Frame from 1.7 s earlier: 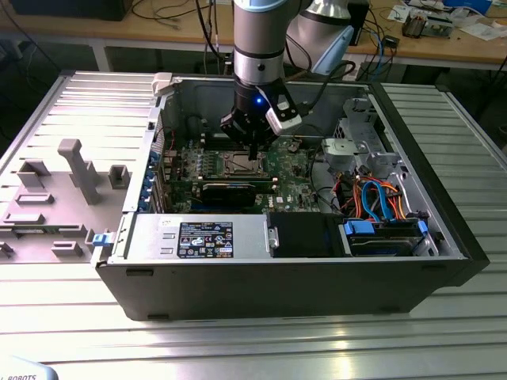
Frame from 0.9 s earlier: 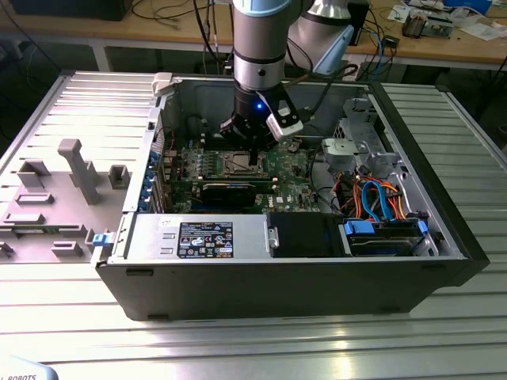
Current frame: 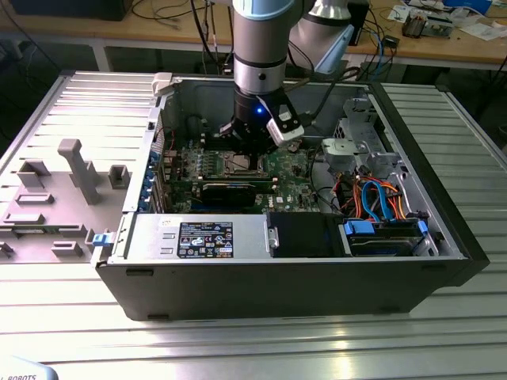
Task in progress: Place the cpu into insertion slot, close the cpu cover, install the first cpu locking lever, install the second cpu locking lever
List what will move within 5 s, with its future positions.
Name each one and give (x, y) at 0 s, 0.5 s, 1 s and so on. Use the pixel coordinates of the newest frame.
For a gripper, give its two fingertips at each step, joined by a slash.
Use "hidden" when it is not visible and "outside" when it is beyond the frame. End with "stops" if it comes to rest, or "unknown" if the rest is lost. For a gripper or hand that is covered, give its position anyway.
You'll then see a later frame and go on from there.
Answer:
gripper: (253, 166)/(253, 166) (252, 166)/(251, 166) (249, 168)/(249, 168) (243, 168)/(243, 168) stops

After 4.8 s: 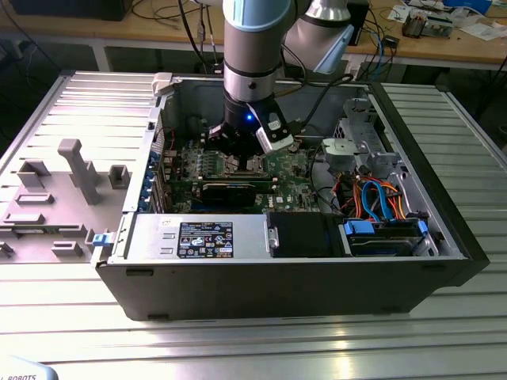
gripper: (243, 167)/(243, 167) (243, 167)/(243, 167) (243, 166)/(243, 166) (242, 167)/(242, 167) (240, 167)/(240, 167) (239, 167)/(239, 167) (239, 167)/(239, 167) (239, 167)/(239, 167) (239, 169)/(239, 169) (235, 169)/(234, 169) (233, 170)/(233, 170)

